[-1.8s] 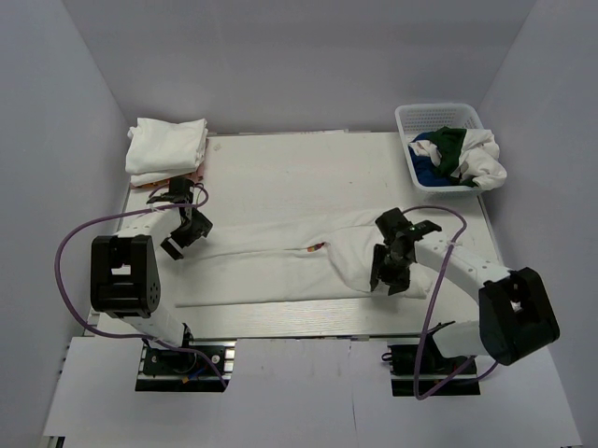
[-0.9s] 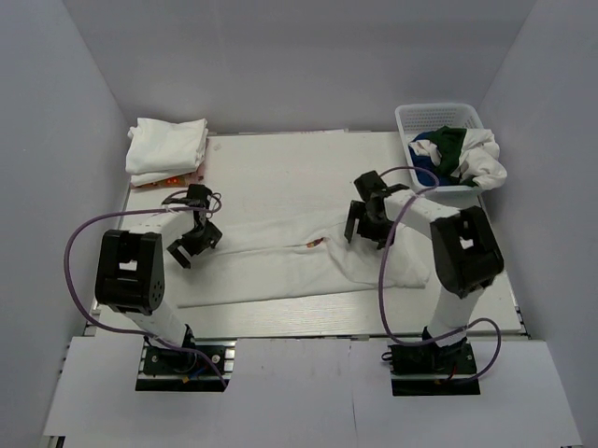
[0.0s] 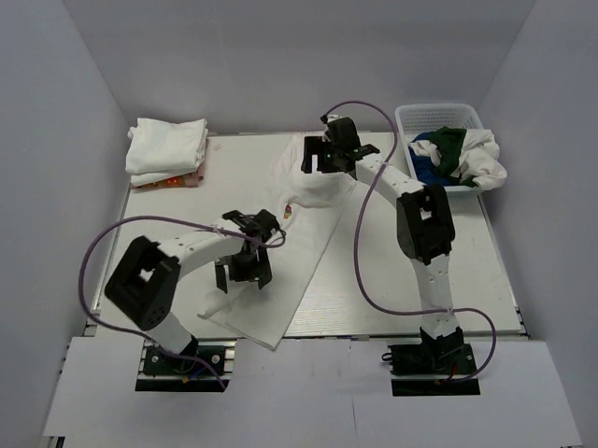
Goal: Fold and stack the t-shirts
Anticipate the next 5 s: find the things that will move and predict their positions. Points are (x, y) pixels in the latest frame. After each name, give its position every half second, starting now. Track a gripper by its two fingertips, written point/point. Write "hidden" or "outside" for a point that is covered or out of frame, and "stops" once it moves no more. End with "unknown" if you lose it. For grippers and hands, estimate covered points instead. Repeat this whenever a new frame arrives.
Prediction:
white t-shirt: (287, 245) (291, 243) (305, 226) stops
robot's left gripper: (227, 291)/(258, 287) (253, 299)/(284, 301) (276, 277)/(307, 283) (221, 275)/(252, 265) (244, 285)/(273, 278) (250, 288)/(271, 284) (253, 285)/(262, 284) (259, 287)/(261, 287) (279, 302)/(282, 303) (278, 312)/(297, 319) (288, 285)/(315, 296)
robot's right gripper: (303, 169)/(327, 167) (307, 188)/(330, 188) (314, 167)/(335, 169) (294, 192)/(317, 182) (307, 249)/(332, 244) (303, 246)/(328, 243) (304, 246)/(329, 243) (303, 245)/(327, 241) (304, 244)/(329, 241) (313, 238)/(338, 237) (320, 237)/(346, 237)

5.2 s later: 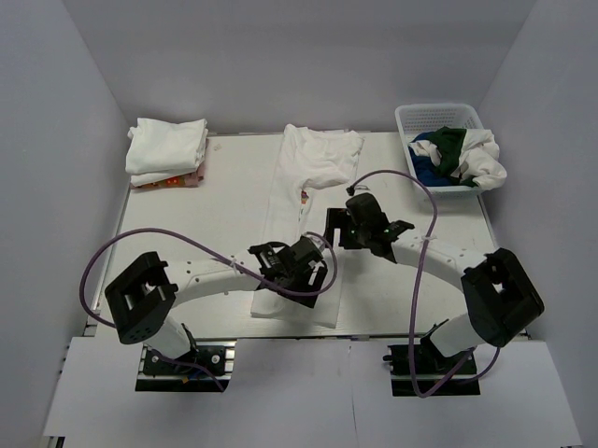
white t-shirt: (308, 226) (311, 226) (312, 226) (313, 226) (313, 226) (316, 218) (316, 199) (316, 190) stops
robot's left gripper: (287, 292)/(313, 303) (293, 305)/(317, 318) (266, 286)/(298, 291) (241, 314)/(270, 313) (272, 318)/(272, 318) (279, 298)/(279, 298) (282, 229)/(282, 229) (282, 195)/(282, 195) (276, 186)/(292, 185) (247, 205)/(276, 201) (236, 241)/(265, 236)
robot's right gripper: (324, 239)/(350, 239) (329, 243)/(356, 243) (331, 266)/(356, 263) (329, 324)/(352, 314) (334, 324)/(342, 321) (342, 302)/(342, 302) (343, 238)/(343, 238) (344, 203)/(344, 203) (333, 194)/(352, 195) (319, 208)/(343, 206) (308, 186)/(331, 185)

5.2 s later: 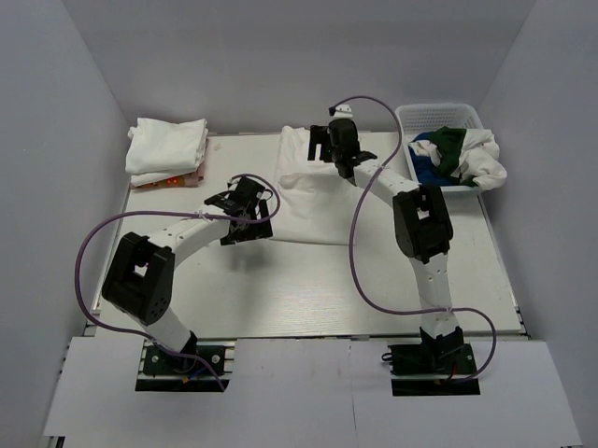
white t-shirt: (317, 188) (317, 188) (317, 188) (317, 188) (317, 188) (317, 204) (313, 211) (311, 198) (312, 194) stops
robot's left gripper: (236, 241)/(265, 236) (256, 237)/(280, 234) (275, 237)/(275, 237) (276, 237)/(276, 237) (276, 238)/(276, 238) (276, 254)/(276, 254) (279, 221)/(279, 221) (273, 167)/(273, 167) (278, 154)/(278, 154) (264, 159)/(289, 152) (281, 170)/(306, 167)
robot's right gripper: (312, 149)/(337, 149) (342, 203)/(368, 206) (345, 228)/(370, 233) (343, 239)/(358, 243) (352, 238)/(352, 238) (354, 250)/(354, 250) (357, 229)/(357, 229) (357, 178)/(357, 178) (358, 159)/(358, 159) (344, 152)/(365, 162) (324, 178)/(343, 185)

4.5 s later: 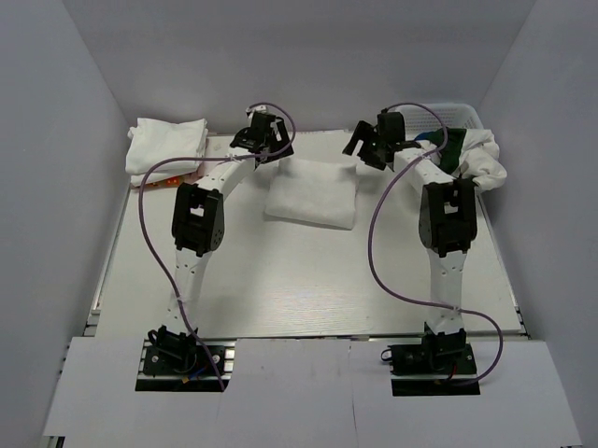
white t-shirt: (313, 193) (313, 193) (310, 200) (299, 224) (297, 226) (298, 225) (288, 213) (256, 179) (225, 143) (206, 126) (181, 125)
robot's left gripper: (264, 159)/(289, 152) (281, 170)/(306, 167) (281, 211)/(305, 206) (256, 237)/(283, 232) (239, 234)/(266, 227) (254, 230)/(267, 226) (261, 209)/(261, 209) (225, 160)/(226, 160) (204, 121)/(205, 121) (187, 105)/(188, 105) (154, 96)/(155, 96)
robot's right gripper: (344, 152)/(365, 162) (324, 179)/(343, 185) (325, 217)/(343, 225) (327, 246)/(349, 250) (330, 236)/(353, 237) (333, 241)/(356, 242) (339, 238)/(363, 239) (349, 240)/(376, 241) (363, 237)/(391, 240) (376, 230)/(405, 235) (375, 233)/(404, 238)

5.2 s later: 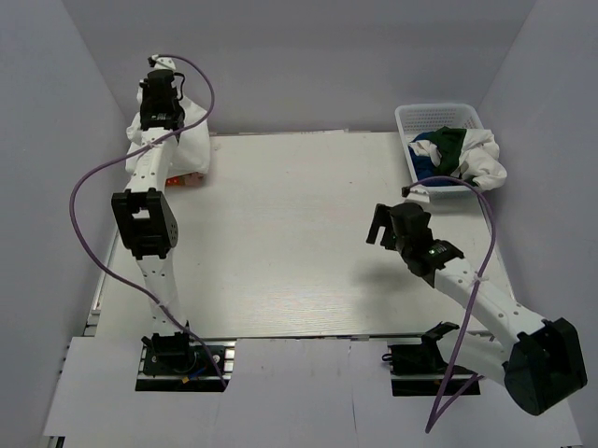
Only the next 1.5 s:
white t-shirt: (172, 133) (164, 138) stops
robot's left gripper: (143, 107)/(144, 107) (129, 116)/(130, 116) (112, 114)/(140, 112) (129, 119)/(158, 115)
robot's right gripper: (372, 229)/(401, 234) (365, 226)/(394, 231) (363, 227)/(392, 231) (361, 227)/(389, 231)

